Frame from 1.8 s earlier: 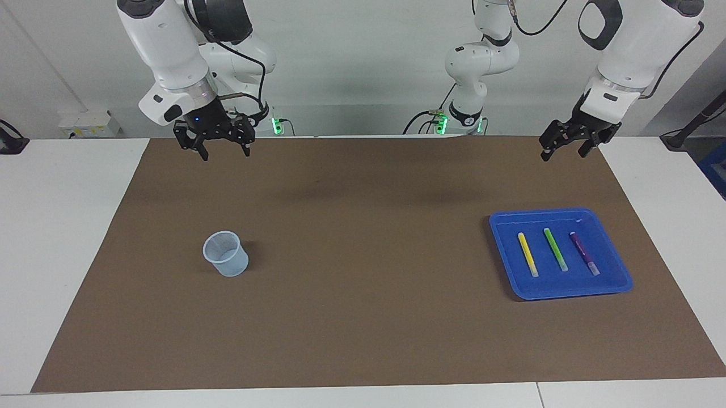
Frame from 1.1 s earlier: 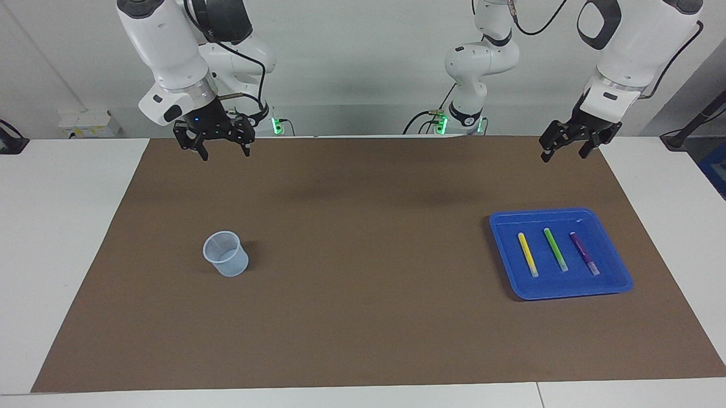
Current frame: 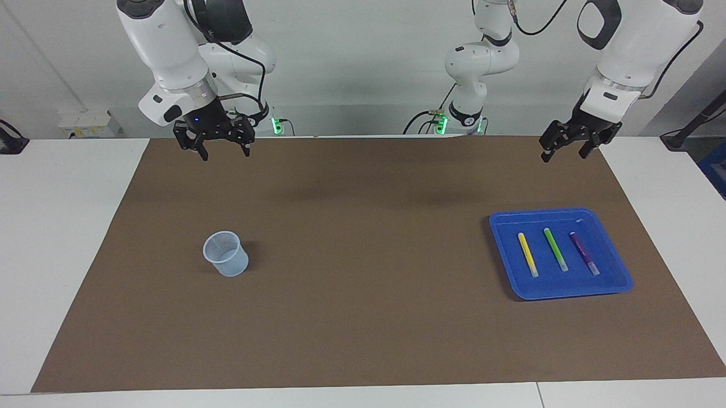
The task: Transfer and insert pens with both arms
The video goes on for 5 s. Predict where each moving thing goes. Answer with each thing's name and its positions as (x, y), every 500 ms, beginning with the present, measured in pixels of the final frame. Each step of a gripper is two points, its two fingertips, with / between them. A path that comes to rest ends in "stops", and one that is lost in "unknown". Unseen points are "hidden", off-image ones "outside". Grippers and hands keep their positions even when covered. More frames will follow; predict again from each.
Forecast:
robot's left gripper: (547, 160)/(582, 156) (547, 160)/(582, 156) (547, 160)/(582, 156) (551, 160)/(586, 155) (549, 157)/(584, 153) (544, 153)/(579, 150) (536, 171)/(566, 168) (533, 206)/(562, 202) (534, 238)/(563, 234) (534, 256)/(561, 253) (525, 256)/(549, 254)
robot's right gripper: (207, 158)/(246, 154) (207, 156)/(245, 152) (202, 154)/(241, 149) (206, 154)/(244, 148) (202, 149)/(241, 140) (205, 146)/(243, 137) (209, 148)/(247, 140) (215, 148)/(252, 139) (217, 148)/(254, 139) (221, 147)/(257, 138) (232, 145)/(267, 136)

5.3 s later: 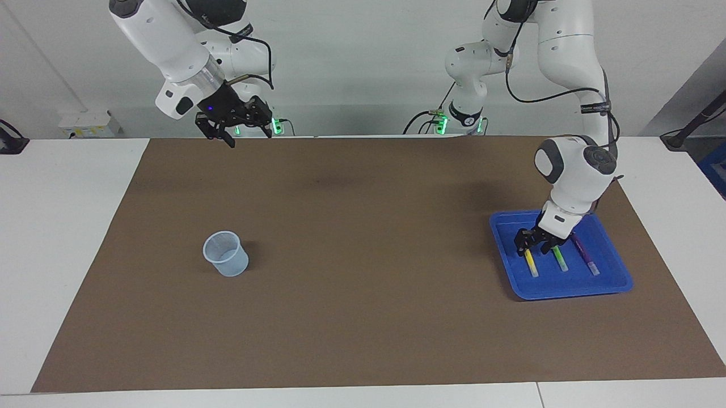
yellow pen: (528, 255) (528, 255) (528, 255) (526, 255) (526, 255) (526, 255) (533, 254) (543, 238) (490, 226) (445, 217) (421, 214)
robot's left gripper: (521, 256)/(543, 254) (521, 257)/(539, 255) (521, 257)/(538, 256) (516, 257)/(530, 256) (520, 262)/(533, 261) (524, 263)/(530, 263) (532, 263)/(537, 262) (543, 245)/(549, 244) (492, 235)/(496, 233) (438, 225)/(440, 221) (424, 226)/(423, 220)
robot's right gripper: (235, 144)/(269, 135) (248, 146)/(280, 141) (267, 149)/(297, 147) (282, 154)/(312, 153) (283, 154)/(313, 153) (283, 154)/(313, 153) (283, 154)/(313, 153) (286, 155)/(315, 155) (319, 161)/(344, 162) (354, 169)/(379, 171) (372, 171)/(399, 171)

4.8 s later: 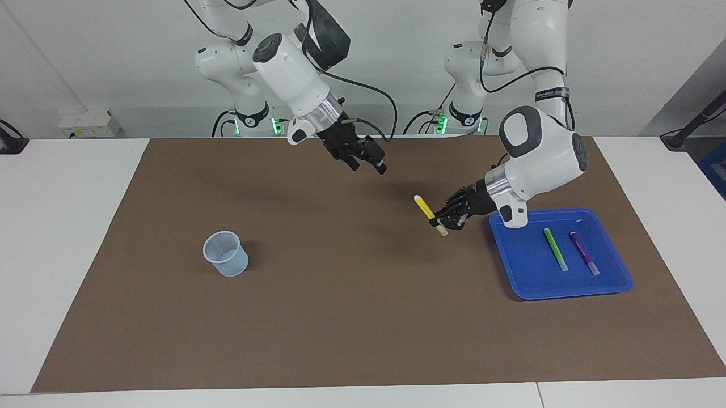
yellow pen: (431, 215) (408, 211) (390, 206) (382, 204) (381, 204) (381, 204) (381, 204) (381, 205) (373, 207) (329, 209) (254, 219)
robot's left gripper: (429, 227)/(429, 222) (409, 221)/(409, 215) (394, 216)/(395, 210) (383, 213)/(384, 208) (383, 213)/(384, 208) (384, 214)/(384, 208) (383, 214)/(384, 209) (383, 214)/(383, 209) (386, 222)/(389, 202) (400, 223)/(405, 200) (402, 221)/(415, 203)
robot's right gripper: (365, 169)/(391, 171) (368, 181)/(397, 176) (362, 192)/(392, 186) (366, 197)/(390, 192) (363, 199)/(384, 195) (366, 200)/(380, 197) (371, 199)/(377, 198) (371, 200)/(377, 198) (361, 203)/(367, 201) (325, 205)/(332, 204) (243, 217)/(251, 215)

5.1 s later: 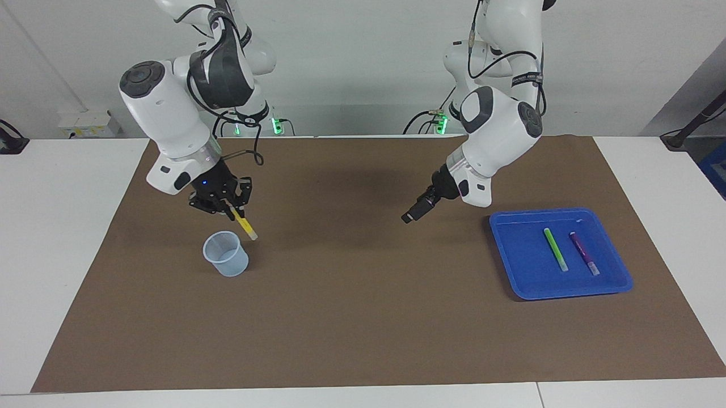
yellow pen: (242, 221) (211, 227) (208, 231) (211, 239) (214, 246) (218, 247) stops
robot's left gripper: (405, 221)/(418, 204) (434, 225)/(455, 215) (471, 232)/(497, 226) (515, 247)/(540, 242) (537, 262)/(564, 258) (554, 266)/(582, 264) (553, 264)/(580, 262) (550, 262)/(572, 261) (552, 261)/(564, 260) (552, 257)/(557, 257) (551, 256)/(557, 256)
robot's right gripper: (234, 218)/(242, 216) (202, 220)/(210, 218) (197, 225)/(205, 223) (203, 236)/(211, 234) (202, 241)/(211, 238) (184, 236)/(220, 228) (189, 206)/(227, 196) (220, 188)/(256, 177) (222, 182)/(258, 172) (207, 179)/(244, 170) (204, 180)/(241, 171)

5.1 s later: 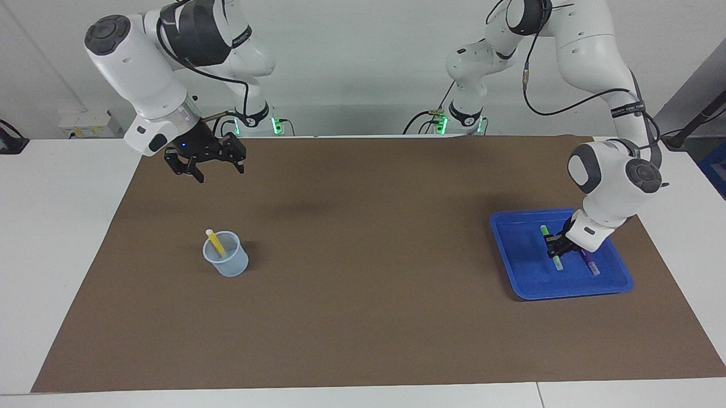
green pen: (551, 247) (538, 243) (495, 226) (456, 215) (415, 208) (385, 211) (369, 211) (359, 209) (355, 209) stops
robot's left gripper: (550, 255)/(555, 255) (528, 247)/(532, 247) (497, 236)/(500, 234) (455, 225)/(458, 222) (409, 216)/(411, 211) (391, 222)/(391, 216) (372, 220)/(372, 215) (361, 218)/(360, 213) stops
robot's right gripper: (204, 179)/(241, 171) (208, 179)/(244, 170) (215, 180)/(251, 170) (219, 179)/(254, 169) (237, 175)/(270, 169) (282, 182)/(312, 176) (317, 199)/(347, 188) (326, 203)/(355, 191) (331, 206)/(352, 197) (336, 208)/(350, 202) (340, 207)/(346, 204)

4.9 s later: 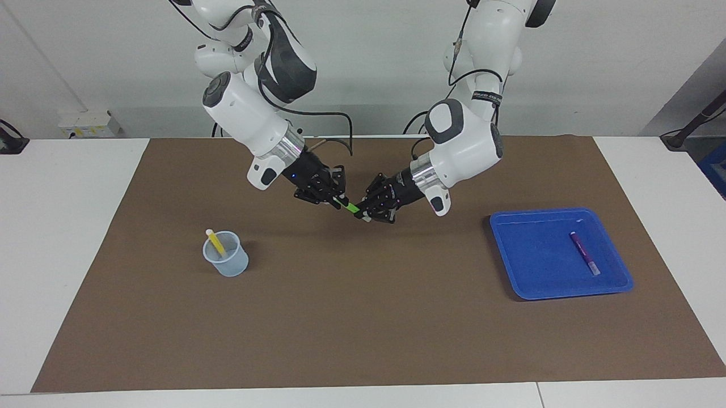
green pen: (351, 207) (348, 211) (337, 215) (265, 214) (222, 227) (217, 239) (218, 251) stops
robot's left gripper: (356, 218)/(356, 212) (356, 222)/(354, 207) (364, 229)/(363, 200) (368, 221)/(373, 198) (400, 225)/(412, 205) (441, 227)/(462, 214) (484, 230)/(509, 222) (536, 230)/(567, 222) (565, 241)/(594, 235) (578, 253)/(608, 247) (580, 257)/(609, 251)
robot's right gripper: (340, 207)/(346, 204) (338, 209)/(344, 206) (306, 211)/(312, 209) (254, 213)/(261, 211) (205, 223)/(213, 221) (207, 236)/(215, 234) (202, 243)/(223, 237) (186, 225)/(225, 215) (176, 185)/(217, 177) (174, 180)/(215, 172) (172, 180)/(213, 172)

